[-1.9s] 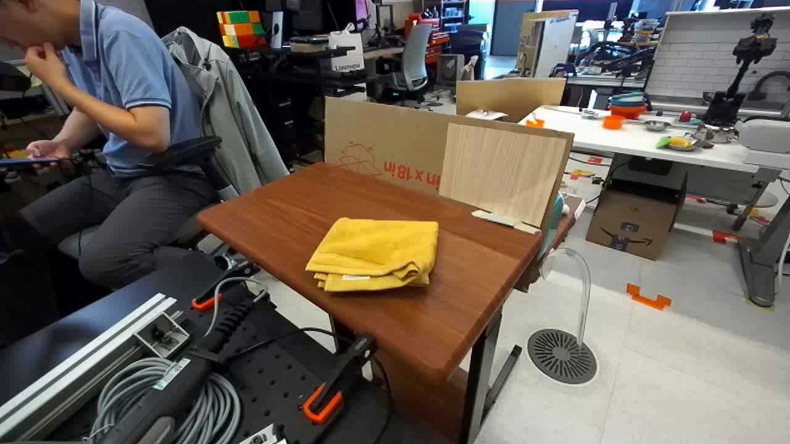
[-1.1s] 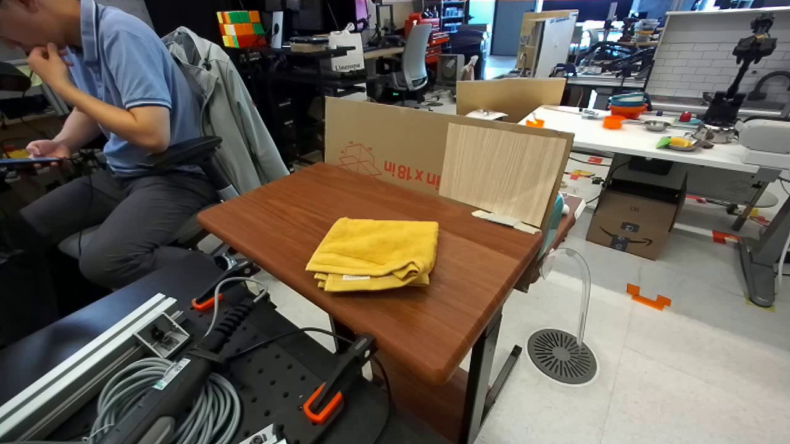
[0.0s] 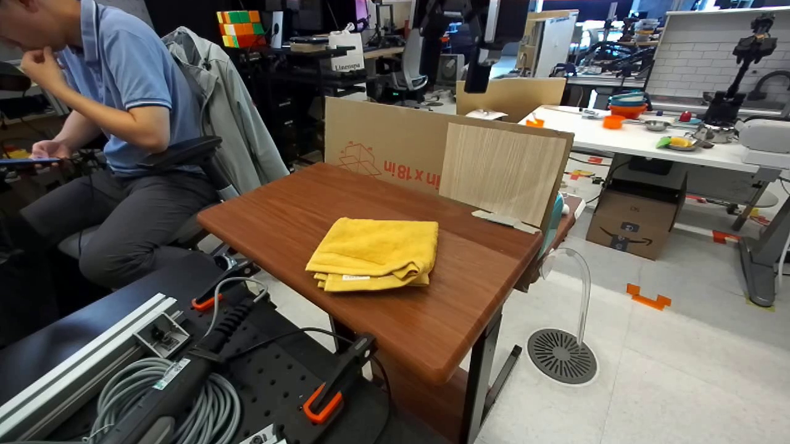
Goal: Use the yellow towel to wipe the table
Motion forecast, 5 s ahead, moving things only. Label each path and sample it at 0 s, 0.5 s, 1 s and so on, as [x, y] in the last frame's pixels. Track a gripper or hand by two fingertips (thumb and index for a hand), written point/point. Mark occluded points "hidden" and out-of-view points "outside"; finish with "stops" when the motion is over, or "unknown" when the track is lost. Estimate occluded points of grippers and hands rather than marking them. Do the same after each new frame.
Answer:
yellow towel: [375, 254] [375, 254] [375, 254] [375, 254] [375, 254] [375, 254] [375, 254] [375, 254] [379, 252] [414, 267] [417, 271]
gripper: [475, 92]/[431, 77] [447, 147]/[408, 127] [418, 232]/[377, 215] [405, 276]/[366, 257] [398, 273]/[360, 254] [379, 243]/[346, 226] [375, 245]/[343, 228] [391, 229]/[370, 202] [407, 268]/[391, 240] [439, 284]/[424, 253] [446, 291]/[429, 259]

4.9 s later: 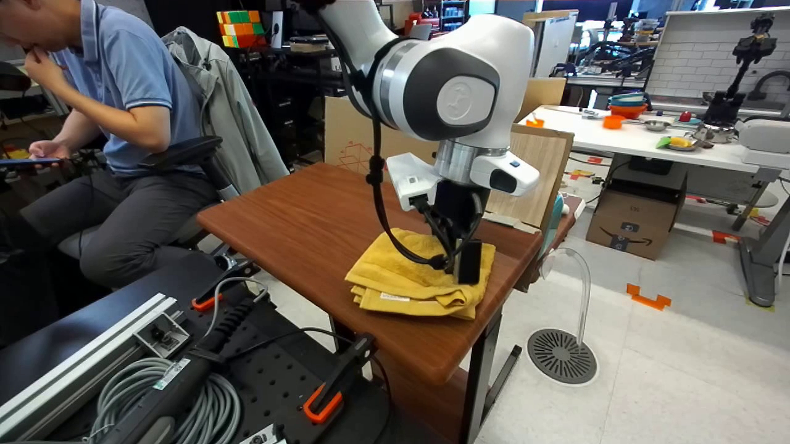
yellow towel: [422, 273] [382, 262] [317, 236] [255, 218] [265, 214] [294, 214] [348, 218] [392, 227] [421, 239] [408, 252] [360, 245]
human hand on the right: [36, 48]/[30, 52] [33, 48]/[28, 51] [35, 48]/[30, 51] [36, 48]/[30, 51] [36, 49]/[30, 51] [36, 50]/[31, 51] [36, 50]/[31, 51] [36, 51]/[30, 50] [35, 51]/[29, 49] [52, 51]/[28, 48] [62, 49]/[28, 48]
gripper: [449, 292]/[433, 260] [410, 272]/[385, 249] [345, 239]/[319, 225] [281, 219]/[258, 206] [288, 206]/[268, 192] [313, 217]/[292, 198] [368, 214]/[350, 186] [420, 234]/[405, 202] [450, 252]/[437, 218] [443, 269]/[425, 236] [398, 260]/[373, 237]

